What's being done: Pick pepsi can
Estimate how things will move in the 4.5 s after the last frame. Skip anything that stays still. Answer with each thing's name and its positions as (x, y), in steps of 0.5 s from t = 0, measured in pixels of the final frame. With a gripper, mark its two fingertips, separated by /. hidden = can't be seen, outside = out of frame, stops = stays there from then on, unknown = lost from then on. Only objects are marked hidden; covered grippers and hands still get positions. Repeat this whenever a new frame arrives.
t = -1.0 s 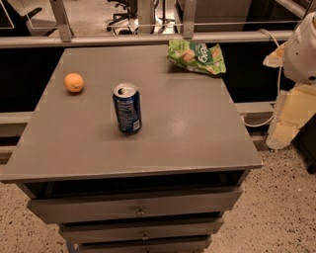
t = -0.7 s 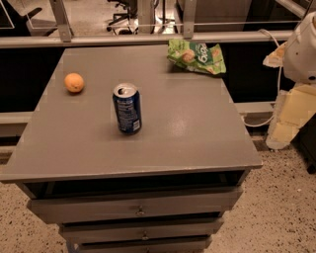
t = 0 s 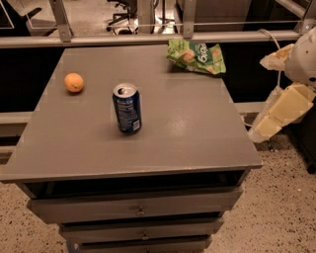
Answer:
blue pepsi can: (127, 109) (127, 109) (127, 109) (127, 109) (127, 109) (127, 109) (127, 109) (126, 109) (123, 109) (119, 107)
robot gripper: (253, 138)/(262, 62) (230, 136)/(246, 67) (204, 141)/(222, 75) (197, 145)/(215, 84) (184, 146)/(205, 86) (163, 143)/(182, 83) (141, 144)/(158, 85) (127, 140)/(143, 89) (112, 126)/(123, 94) (110, 118)/(118, 92)

